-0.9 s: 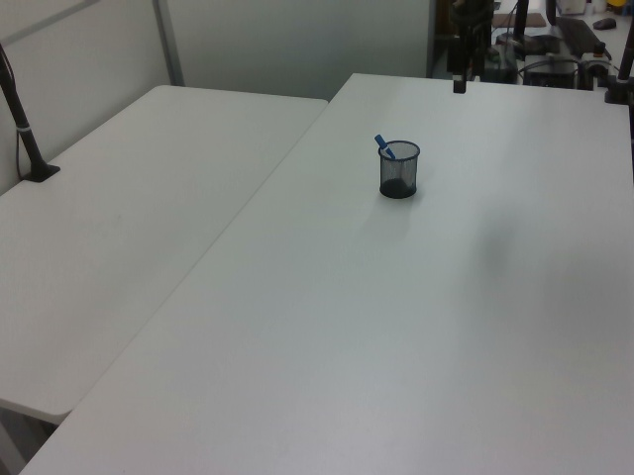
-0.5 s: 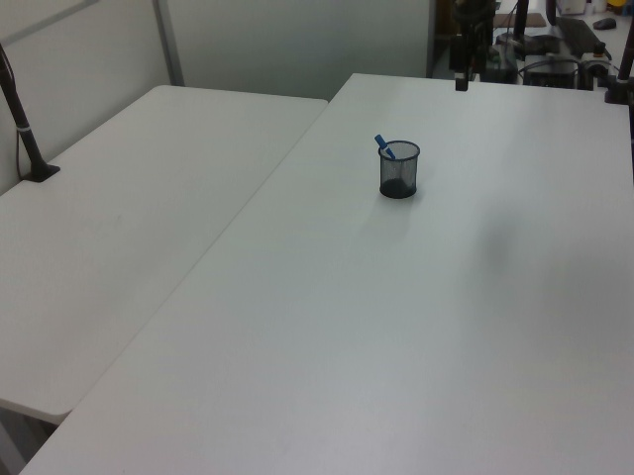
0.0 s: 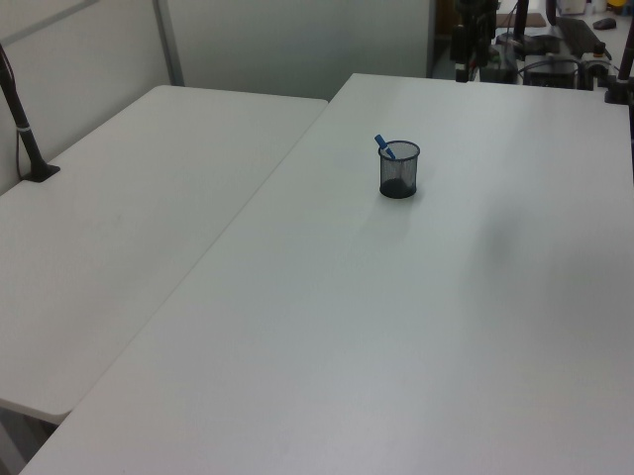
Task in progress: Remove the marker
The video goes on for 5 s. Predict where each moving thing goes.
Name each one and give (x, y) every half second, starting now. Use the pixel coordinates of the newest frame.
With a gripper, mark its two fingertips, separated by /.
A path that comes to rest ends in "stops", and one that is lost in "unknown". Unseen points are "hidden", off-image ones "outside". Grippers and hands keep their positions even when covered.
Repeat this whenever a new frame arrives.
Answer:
blue and white marker: (394, 161) (394, 161) (394, 161) (394, 161) (394, 161) (394, 161) (394, 161) (394, 161) (395, 161) (391, 147) (385, 92)
gripper: (480, 66)/(461, 82) (472, 83)/(455, 98) (437, 93)/(420, 108) (413, 111)/(400, 125) (394, 118)/(382, 131) (383, 133)/(375, 142) (380, 134)/(376, 138) (382, 133)/(375, 143) (381, 141)/(377, 146) (376, 129)/(373, 133) (371, 61)/(368, 64)

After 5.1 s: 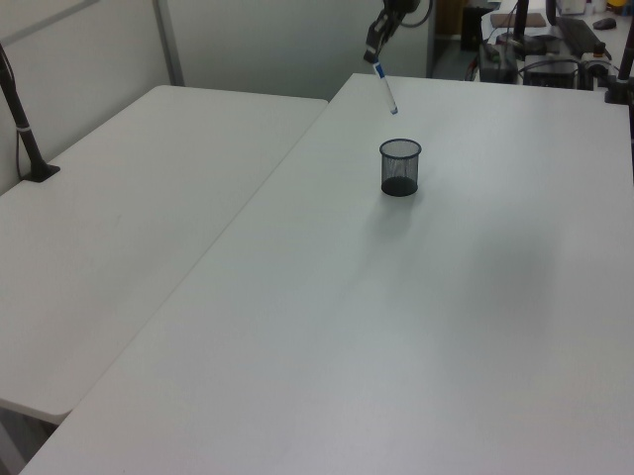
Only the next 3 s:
blue and white marker: (384, 85) (419, 141) (430, 215) (438, 246) (430, 249) stops
gripper: (371, 56)/(368, 59) (394, 112)/(391, 115) (401, 200)/(399, 205) (408, 234)/(405, 239) (398, 238)/(392, 248) (390, 175)/(375, 198) (442, 93)/(424, 112)

